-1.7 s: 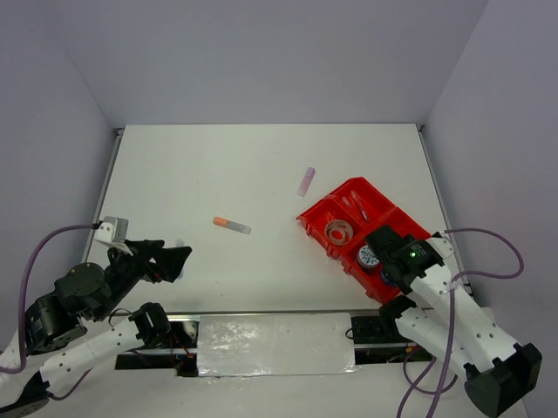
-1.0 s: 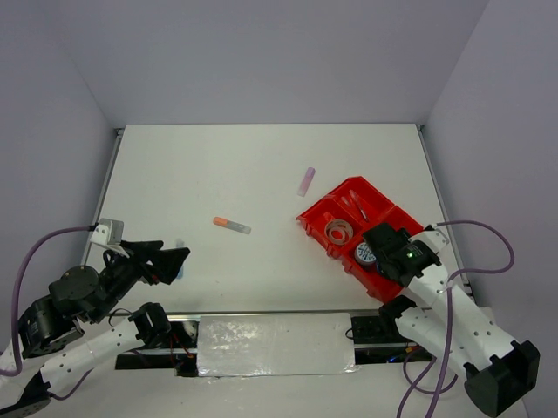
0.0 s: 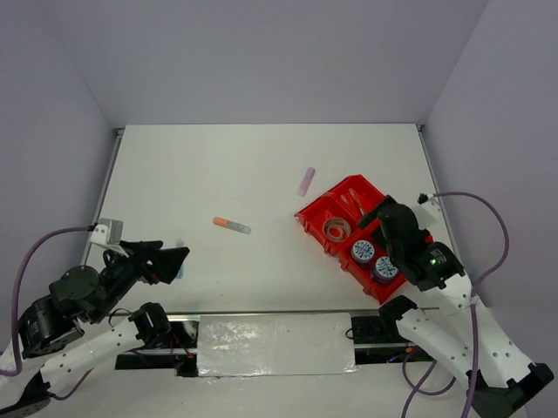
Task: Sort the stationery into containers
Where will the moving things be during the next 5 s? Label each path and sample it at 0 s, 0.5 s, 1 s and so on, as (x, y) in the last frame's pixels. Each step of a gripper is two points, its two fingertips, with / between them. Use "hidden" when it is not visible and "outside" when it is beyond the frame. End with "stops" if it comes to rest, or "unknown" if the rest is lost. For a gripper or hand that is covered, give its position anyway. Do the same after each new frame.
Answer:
pink highlighter: (306, 181) (306, 181) (306, 181) (308, 181) (295, 184) (297, 158) (391, 220) (404, 224) (398, 235) hidden (396, 239)
robot's left gripper: (161, 242)/(187, 247) (159, 241)/(186, 244) (163, 241)/(190, 243) (164, 241)/(192, 244) (167, 241)/(195, 244) (166, 241)/(193, 244) (165, 241)/(192, 245) (167, 241)/(194, 246) (170, 241)/(197, 247) (161, 241)/(189, 242) (147, 243)/(176, 238)
robot's right gripper: (364, 217)/(387, 238) (290, 166)/(318, 171) (297, 173)/(321, 178) (307, 182)/(310, 182) (290, 182)/(295, 182) (291, 152)/(297, 153) (394, 216)/(400, 220) (410, 218)/(415, 223) (397, 213)/(411, 225) (336, 195)/(361, 201) (225, 224)/(244, 206)

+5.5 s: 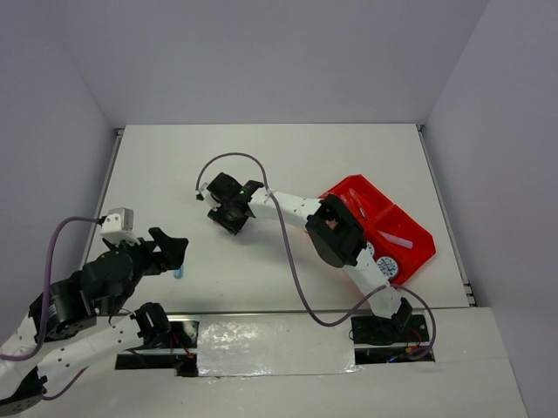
orange-capped highlighter: hidden (279, 224) (389, 220) (404, 223) (394, 233) hidden hidden hidden hidden (393, 236) (393, 236)
blue highlighter: (179, 259) (179, 259) (179, 259) (179, 259) (179, 259) (179, 259) (181, 258) (187, 254) (198, 251) (231, 252) (249, 253)
robot's left gripper: (156, 242)/(185, 239) (161, 240)/(190, 239) (162, 240)/(191, 240) (163, 240)/(192, 241) (163, 239)/(192, 240) (162, 253)/(193, 241) (170, 258)/(192, 246) (183, 260)/(188, 257) (191, 260)/(197, 257) (234, 253)/(238, 253) (251, 253)/(253, 255)
robot's right gripper: (231, 232)/(236, 225) (257, 229)/(262, 226) (397, 207)/(403, 211) (402, 214)/(407, 218) (388, 211)/(413, 227) (351, 201)/(378, 209) (326, 213)/(353, 213) (320, 217)/(345, 216) (302, 226)/(322, 224) (265, 241)/(279, 234) (243, 241)/(245, 241)

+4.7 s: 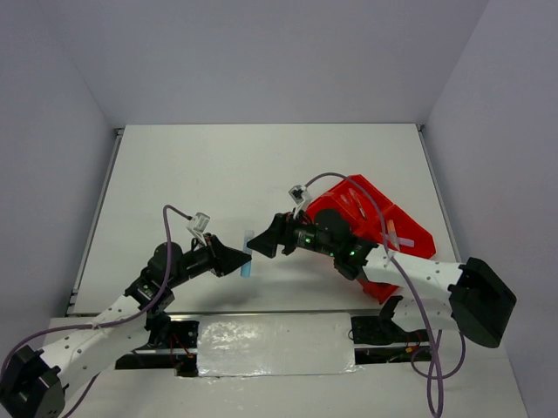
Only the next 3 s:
blue highlighter: (247, 253) (251, 253) hidden hidden hidden hidden (399, 239)
robot's left gripper: (246, 253)/(249, 255) (244, 248)/(256, 254) (190, 235)/(217, 230) (183, 243)/(211, 244) (184, 243)/(211, 245) (156, 224)/(189, 219) (84, 223)/(120, 209)
robot's right gripper: (248, 242)/(263, 236) (244, 240)/(247, 239) (382, 193)/(386, 195) (411, 205)/(415, 207) (398, 211)/(418, 222) (369, 187)/(400, 195) (419, 232)/(456, 227)

